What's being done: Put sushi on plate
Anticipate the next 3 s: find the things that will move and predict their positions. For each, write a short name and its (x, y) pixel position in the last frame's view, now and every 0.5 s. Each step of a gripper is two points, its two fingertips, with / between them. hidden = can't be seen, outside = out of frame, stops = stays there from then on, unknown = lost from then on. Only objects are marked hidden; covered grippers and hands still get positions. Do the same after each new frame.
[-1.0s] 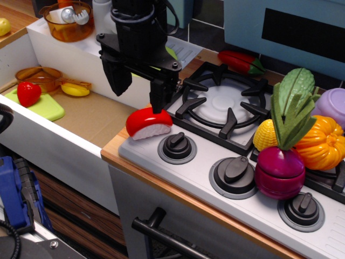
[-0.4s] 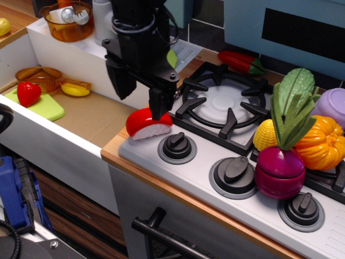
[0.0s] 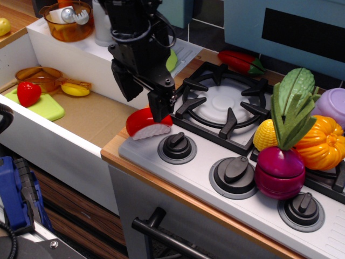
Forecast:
red and white sushi: (149, 124) (147, 124) (146, 124) (129, 91) (126, 52) (138, 46) (143, 48)
black robot gripper: (129, 101)/(158, 121) (133, 109)/(163, 129) (138, 117)/(167, 137) (125, 84)/(147, 103) (123, 46)/(143, 64) (136, 41)/(153, 57) (141, 42)/(157, 57)

